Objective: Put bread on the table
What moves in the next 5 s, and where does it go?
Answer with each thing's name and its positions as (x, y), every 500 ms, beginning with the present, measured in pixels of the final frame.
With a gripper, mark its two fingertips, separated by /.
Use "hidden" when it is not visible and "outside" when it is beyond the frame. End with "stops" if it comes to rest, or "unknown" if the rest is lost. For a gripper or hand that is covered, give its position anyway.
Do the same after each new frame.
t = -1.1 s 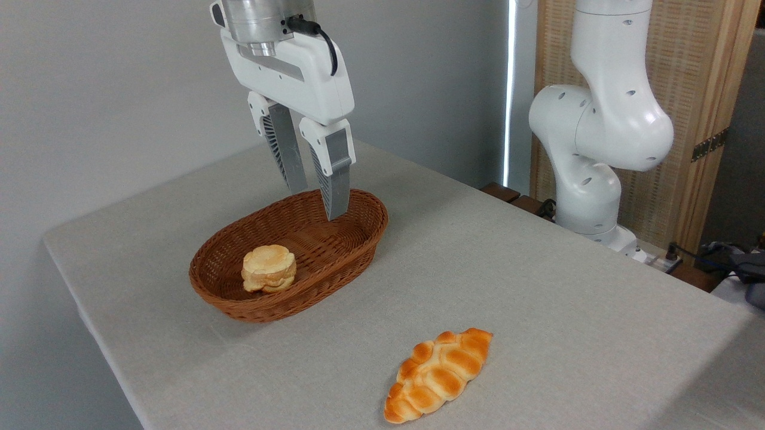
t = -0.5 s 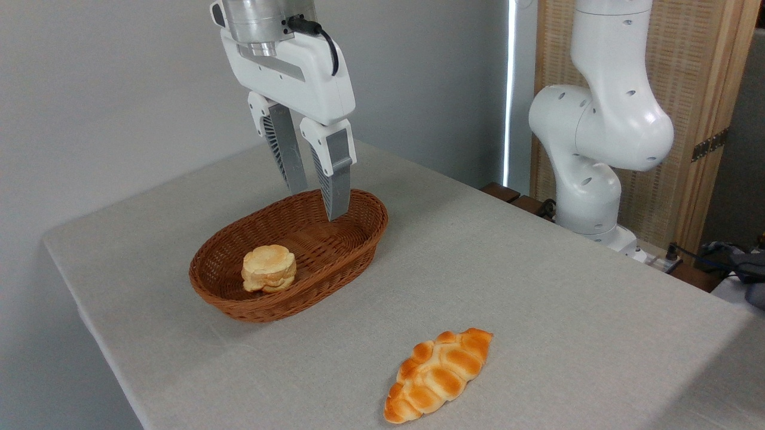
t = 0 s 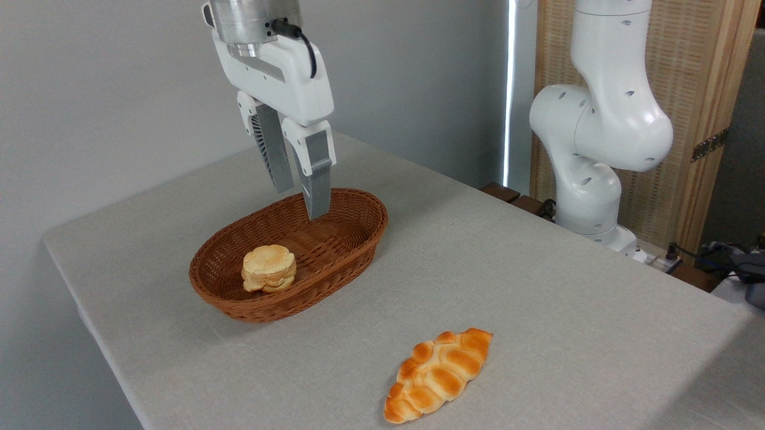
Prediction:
round bread bun: (269, 269) (269, 269) (269, 269) (263, 273) (255, 278) (251, 281) (251, 282) (251, 278) (285, 247) (321, 224) (343, 218)
robot gripper: (318, 216)/(285, 190) (286, 215)/(273, 188) (278, 234)/(271, 206) (269, 259)/(265, 229) (258, 285)/(257, 252) (252, 299)/(252, 269) (253, 297)/(253, 275) (254, 291)/(252, 273) (290, 257)/(283, 241) (327, 235)/(317, 219) (349, 229)/(337, 215)

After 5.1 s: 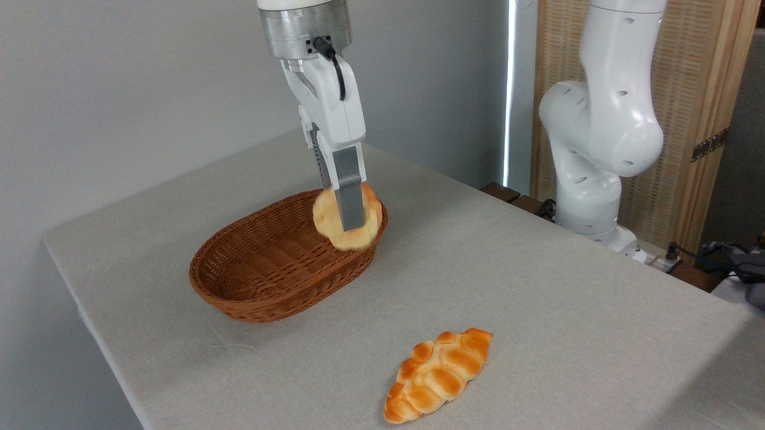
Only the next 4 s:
round bread bun: (348, 216) (373, 311) (367, 311) stops
robot gripper: (354, 228)/(341, 214) (358, 234)/(337, 206) (354, 229)/(327, 197) (337, 220)/(298, 192) (325, 225)/(281, 202) (324, 222)/(284, 198) stops

